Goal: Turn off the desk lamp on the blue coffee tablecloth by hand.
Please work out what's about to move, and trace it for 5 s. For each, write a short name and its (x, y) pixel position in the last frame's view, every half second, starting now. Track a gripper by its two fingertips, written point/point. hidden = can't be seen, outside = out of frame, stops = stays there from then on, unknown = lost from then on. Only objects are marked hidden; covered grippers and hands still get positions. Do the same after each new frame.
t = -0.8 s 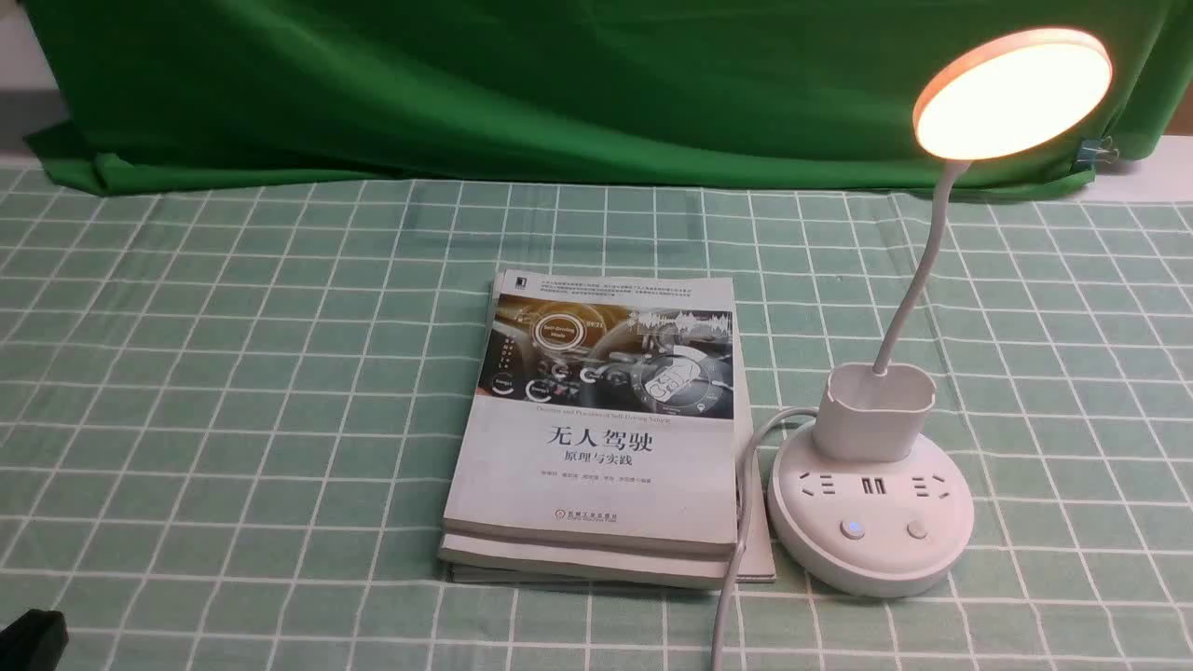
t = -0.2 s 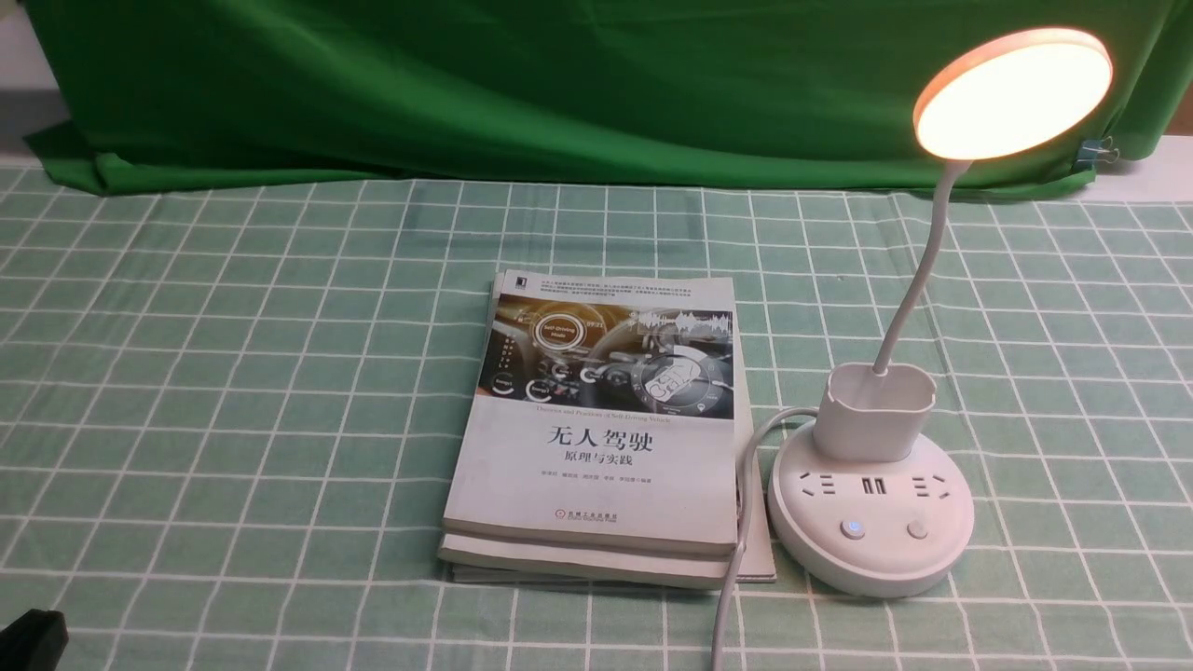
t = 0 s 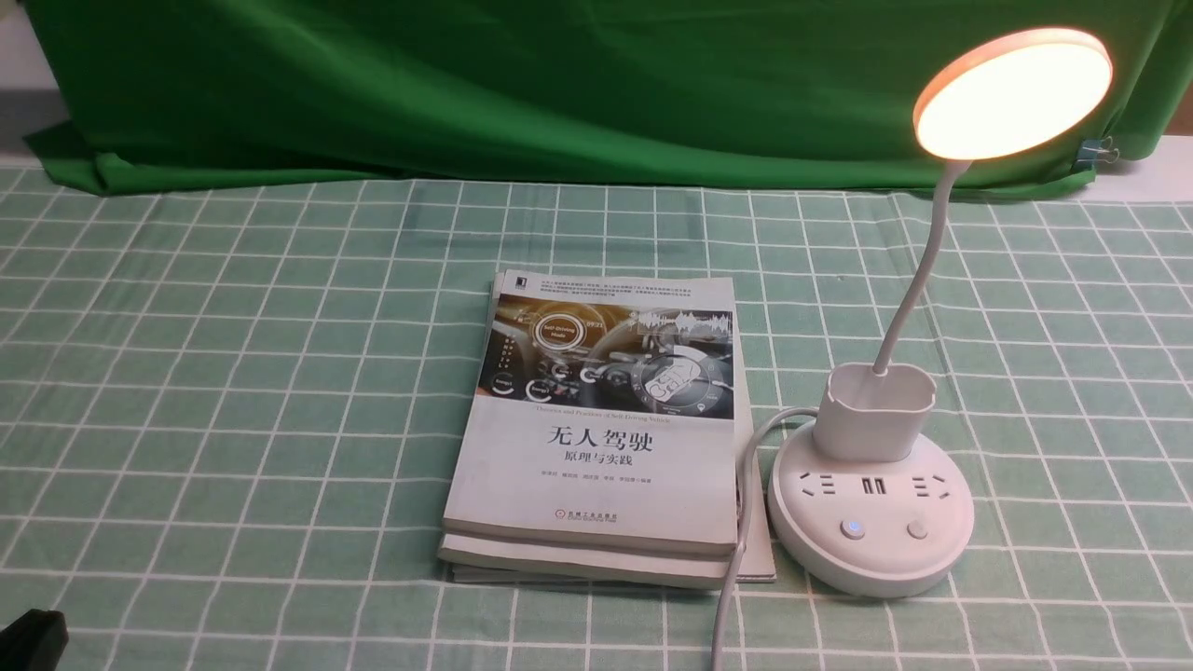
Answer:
robot's right gripper: outside outside outside outside (1133, 565)/(1139, 565) (921, 520)/(925, 519) (932, 516)/(937, 515) (914, 522)/(919, 521) (918, 490)/(922, 489) (909, 520)/(914, 520) (938, 485)/(943, 484)

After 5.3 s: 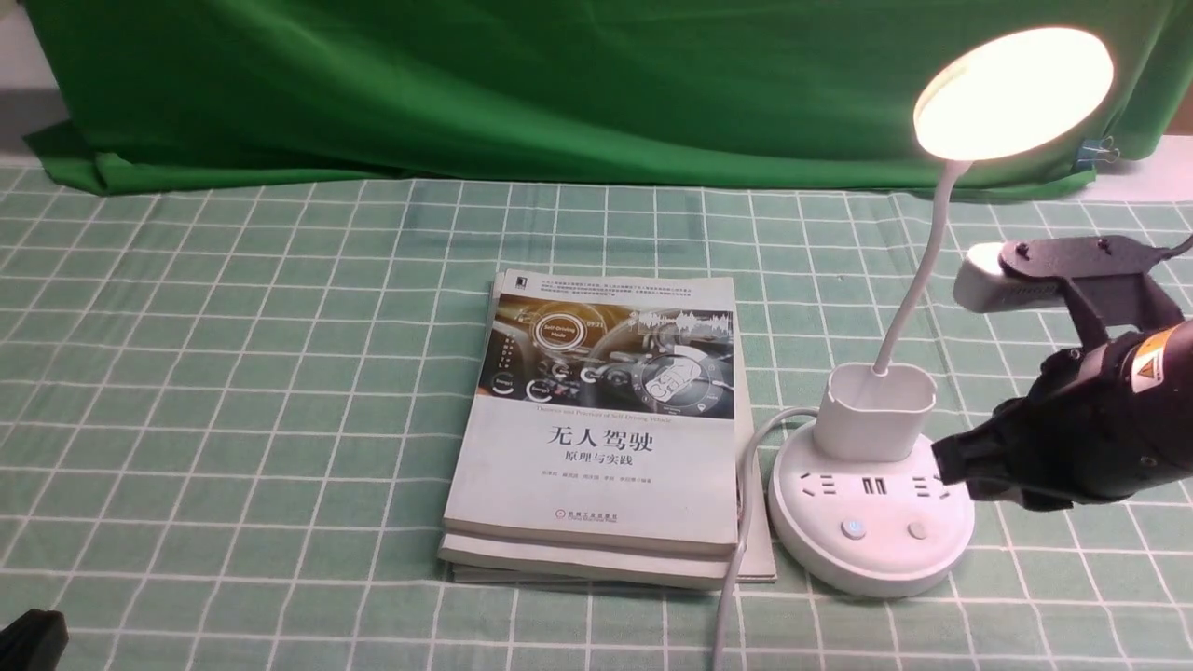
robot's right gripper: (979, 481)/(984, 480) (935, 499)/(940, 498) (912, 522)/(917, 521) (954, 510)/(960, 510) (1038, 566)/(1052, 564) (1093, 482)/(1098, 481) outside outside outside outside outside

